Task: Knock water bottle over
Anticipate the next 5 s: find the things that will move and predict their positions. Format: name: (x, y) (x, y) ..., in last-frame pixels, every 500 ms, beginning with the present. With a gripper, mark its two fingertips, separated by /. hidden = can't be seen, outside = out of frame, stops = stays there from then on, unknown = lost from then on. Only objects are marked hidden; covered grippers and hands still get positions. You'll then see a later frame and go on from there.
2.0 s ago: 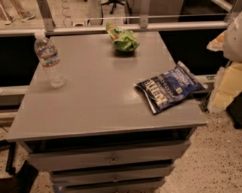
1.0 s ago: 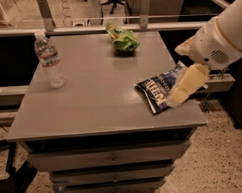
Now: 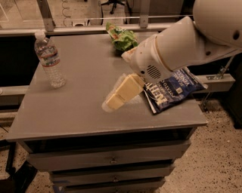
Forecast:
clear plastic water bottle: (50, 61) (50, 61) (50, 61) (50, 61) (50, 61) (50, 61) (50, 61) (47, 62) (55, 55) (64, 49) (67, 52)
robot gripper with yellow fingers: (105, 108)/(123, 55) (100, 106)/(121, 56) (86, 100)/(110, 53) (68, 92)/(94, 49) (50, 83)/(79, 45) (39, 80)/(65, 46) (29, 78)/(51, 47) (31, 72)/(43, 57) (43, 64)/(52, 51) (55, 59)/(62, 46) (63, 64)/(68, 50)

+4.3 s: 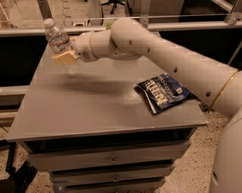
clear plastic water bottle: (62, 47) (66, 51) (69, 54) (73, 63) (76, 70) (79, 77) (82, 84) (84, 97) (87, 104) (86, 101) (84, 97)
robot gripper with yellow fingers: (53, 58)/(60, 44) (60, 62)/(66, 49) (68, 67)/(72, 53) (76, 77)/(76, 62) (78, 85)/(77, 69) (83, 91)/(80, 75) (86, 98)/(82, 83) (90, 111)/(79, 89) (94, 114)/(77, 88) (93, 118)/(77, 90) (94, 119)/(82, 87)

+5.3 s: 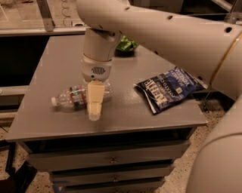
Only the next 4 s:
blue potato chip bag: (170, 87) (170, 87) (170, 87) (170, 87) (170, 87) (176, 86) (181, 84) stops
robot gripper with yellow fingers: (94, 119)/(86, 84) (95, 118)/(90, 82) (95, 118)/(93, 80) (98, 117)/(104, 78) (107, 122)/(125, 81) (125, 120)/(151, 81) (144, 118)/(177, 81) (144, 117)/(176, 79) (148, 114)/(175, 74)

